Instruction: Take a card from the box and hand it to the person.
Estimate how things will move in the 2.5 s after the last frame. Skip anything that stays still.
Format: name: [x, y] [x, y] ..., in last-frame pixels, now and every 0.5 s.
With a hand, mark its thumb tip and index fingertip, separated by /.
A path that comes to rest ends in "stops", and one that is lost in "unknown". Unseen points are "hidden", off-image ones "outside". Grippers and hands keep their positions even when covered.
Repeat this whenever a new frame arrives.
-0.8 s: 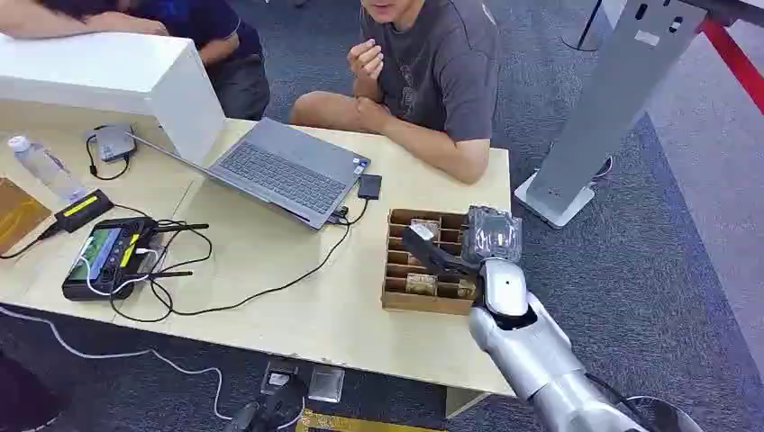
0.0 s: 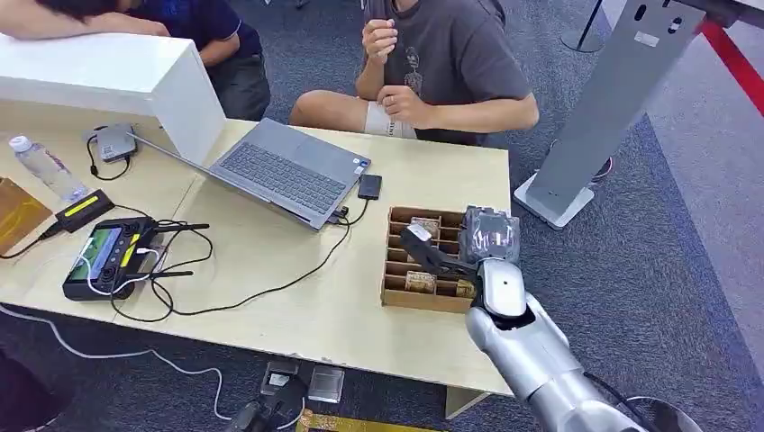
robot hand: [463, 232]/[472, 217] [455, 227]/[463, 212] [454, 195]/[459, 183] [466, 160]/[467, 148] [491, 142]/[489, 129] [500, 153]/[499, 137]
human hand of person in gray shirt on the right: [384, 90]/[378, 99] [481, 117]/[479, 129] [471, 135]/[471, 153] [464, 134]/[459, 172] [468, 133]/[454, 178] [477, 158]/[461, 178]

